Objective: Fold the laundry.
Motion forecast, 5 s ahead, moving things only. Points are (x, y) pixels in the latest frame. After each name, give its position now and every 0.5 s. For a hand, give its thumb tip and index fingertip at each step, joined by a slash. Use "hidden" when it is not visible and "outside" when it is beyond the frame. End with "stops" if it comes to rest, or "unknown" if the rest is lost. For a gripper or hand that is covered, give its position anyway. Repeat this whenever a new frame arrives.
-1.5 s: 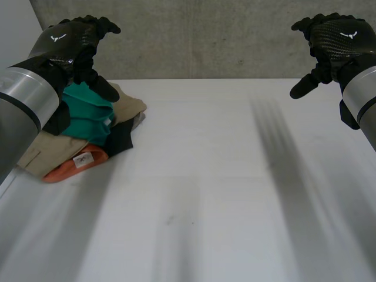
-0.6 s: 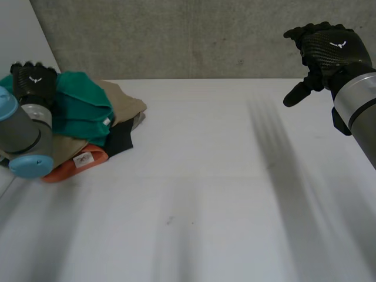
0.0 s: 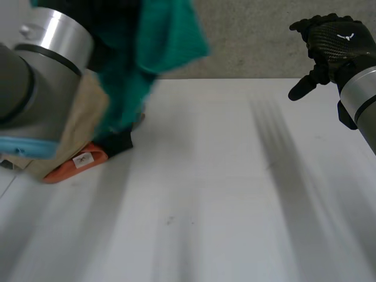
green towel: (138, 44) (167, 85) (196, 127) (220, 163) (226, 174) (226, 177) (226, 177) (224, 173) (221, 170) (220, 169) (217, 168)
left robot hand: (126, 26)/(136, 9) (142, 64)/(150, 46) (157, 101)/(164, 82) (171, 134)/(177, 116) (168, 148)/(178, 126) (139, 154)/(155, 108) (130, 191)/(141, 162) (129, 183)/(139, 160) (130, 172)/(139, 152) (131, 155)/(140, 133) (132, 148)/(141, 125)
right robot hand: (291, 97)/(291, 28) (283, 111)/(279, 61) (275, 124)/(267, 93) (278, 137)/(266, 122) (311, 149)/(297, 129) (310, 169)/(281, 122) (308, 213)/(282, 174) (307, 210)/(287, 177) (304, 194)/(288, 165) (303, 177)/(285, 142) (305, 173)/(286, 139)

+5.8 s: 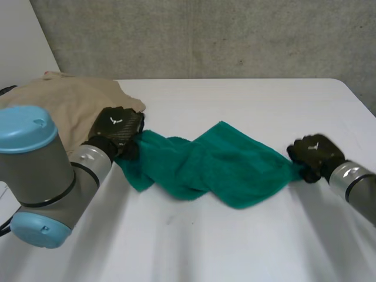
green towel: (210, 164) (232, 157) (237, 162) (237, 164) (241, 164) (236, 131) (241, 88) (238, 99) (219, 140) (219, 140) (228, 129)
yellow and black reacher tool: hidden hidden hidden hidden hidden hidden hidden hidden hidden (349, 174) (340, 145)
left robot hand: (133, 156)/(140, 135) (121, 123)/(129, 104) (141, 129)/(151, 95) (143, 145)/(155, 115) (142, 146)/(153, 127) (101, 94)/(109, 79) (89, 39)/(99, 28) (111, 74)/(120, 63) (127, 171)/(135, 155) (129, 173)/(139, 156) (94, 89)/(103, 76)
right robot hand: (307, 178)/(294, 163) (359, 116)/(349, 98) (321, 136)/(312, 120) (307, 153)/(296, 136) (306, 162)/(294, 144) outside (369, 29)/(365, 12) (346, 83)/(338, 65) (307, 172)/(294, 154) (307, 176)/(293, 156) (364, 92)/(351, 75)

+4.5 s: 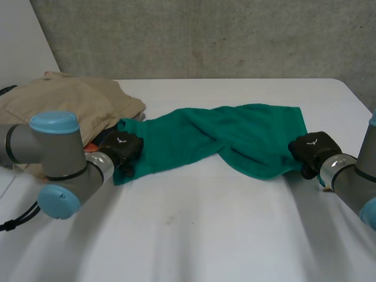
green towel: (219, 140) (228, 129) (236, 87) (236, 70) (224, 130) (223, 177) (224, 102) (223, 97) (219, 140) (217, 173) (219, 174)
yellow and black reacher tool: (349, 174) (340, 145) (350, 176) (345, 177) (329, 145) hidden hidden hidden hidden hidden hidden
left robot hand: (129, 173)/(139, 156) (94, 89)/(103, 76) outside outside (104, 152)/(118, 136) (106, 176)/(121, 161) (116, 59)/(125, 47) (97, 23)/(108, 14) (111, 84)/(122, 74) (126, 153)/(145, 118) (115, 172)/(137, 120)
right robot hand: (307, 176)/(293, 156) (364, 92)/(351, 75) outside outside (356, 150)/(340, 133) (353, 170)/(335, 153) (346, 60)/(337, 41) (362, 41)/(355, 18) (345, 105)/(335, 87) (336, 171)/(312, 140) (347, 184)/(320, 135)

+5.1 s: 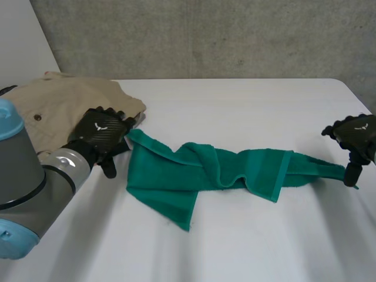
green towel: (220, 173) (220, 173) (222, 151) (232, 159) (223, 61) (228, 69) (237, 109) (240, 142) (237, 167) (234, 183) (234, 175)
left robot hand: (111, 175)/(133, 122) (125, 152)/(145, 112) (119, 109)/(131, 90) (107, 115)/(118, 100) (94, 51)/(102, 39) (102, 62)/(111, 50) (115, 97)/(126, 84) (116, 142)/(132, 126) (100, 202)/(122, 178) (89, 239)/(120, 208) (111, 201)/(137, 162)
right robot hand: (350, 184)/(324, 133) (330, 177)/(318, 159) (356, 138)/(342, 122) (361, 139)/(347, 124) (354, 80)/(342, 61) (354, 72)/(343, 53) (356, 82)/(344, 63) (360, 111)/(347, 93) (367, 169)/(350, 153) (373, 208)/(355, 191) (369, 203)/(350, 174)

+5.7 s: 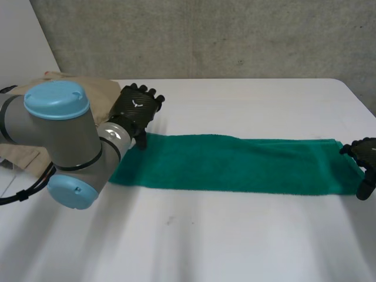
green towel: (235, 164) (246, 161) (232, 162) (210, 172) (198, 175) (198, 176) (197, 177) (209, 173) (267, 151) (326, 129) (349, 120)
left robot hand: (142, 147)/(162, 99) (140, 150)/(161, 99) (137, 150)/(158, 98) (140, 148)/(161, 95) (141, 146)/(160, 90) (188, 171)/(201, 117) (175, 174)/(197, 122) (211, 147)/(262, 90) (217, 145)/(269, 86) (223, 143)/(276, 82) (159, 131)/(196, 83)
right robot hand: (363, 197)/(342, 151) (318, 167)/(307, 144) (241, 163)/(222, 133) (239, 200)/(209, 154) (197, 223)/(153, 181) (239, 170)/(224, 120) (239, 189)/(223, 142) (222, 220)/(210, 167) outside outside outside

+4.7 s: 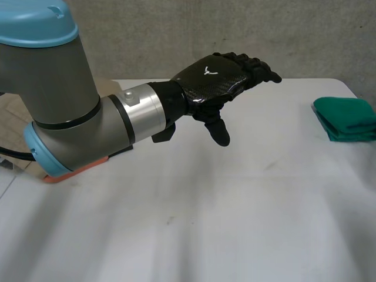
khaki shorts: (62, 119) (64, 119) (86, 100) (179, 137) (227, 173) (226, 173) (232, 169) (242, 167) (242, 177) stops
left robot hand: (225, 143)/(279, 80) (115, 123)/(140, 85) (82, 90)/(91, 68) (162, 125)/(178, 85) (169, 171)/(192, 129) (151, 179)/(174, 147) (167, 183)/(184, 156) (202, 176)/(211, 144) (168, 147)/(186, 104) (168, 152)/(190, 122) (181, 160)/(203, 136)
right robot hand: outside outside (298, 190)/(269, 138) (302, 186)/(281, 131) (278, 196)/(267, 143) (265, 201)/(256, 160) (267, 164)/(257, 139) (270, 103)/(258, 71) (278, 162)/(263, 106) (255, 219)/(243, 184) (240, 237)/(230, 215)

